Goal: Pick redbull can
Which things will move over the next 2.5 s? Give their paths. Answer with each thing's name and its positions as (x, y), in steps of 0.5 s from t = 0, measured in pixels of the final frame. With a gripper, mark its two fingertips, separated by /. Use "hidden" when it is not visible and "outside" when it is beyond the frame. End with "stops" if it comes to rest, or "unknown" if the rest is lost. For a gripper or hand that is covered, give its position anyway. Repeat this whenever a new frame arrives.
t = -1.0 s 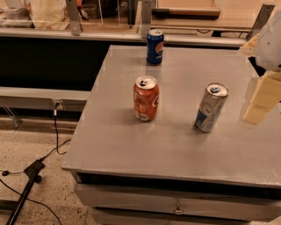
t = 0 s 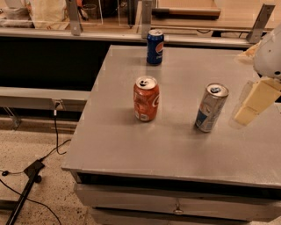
silver and blue Red Bull can: (211, 107) (211, 107) (211, 107) (210, 106) (212, 98) (214, 90)
robot gripper: (236, 125)/(235, 59) (222, 122)/(225, 65) (214, 114)/(217, 73) (207, 104)/(211, 80) (208, 93)/(212, 71) (210, 85)/(214, 62)

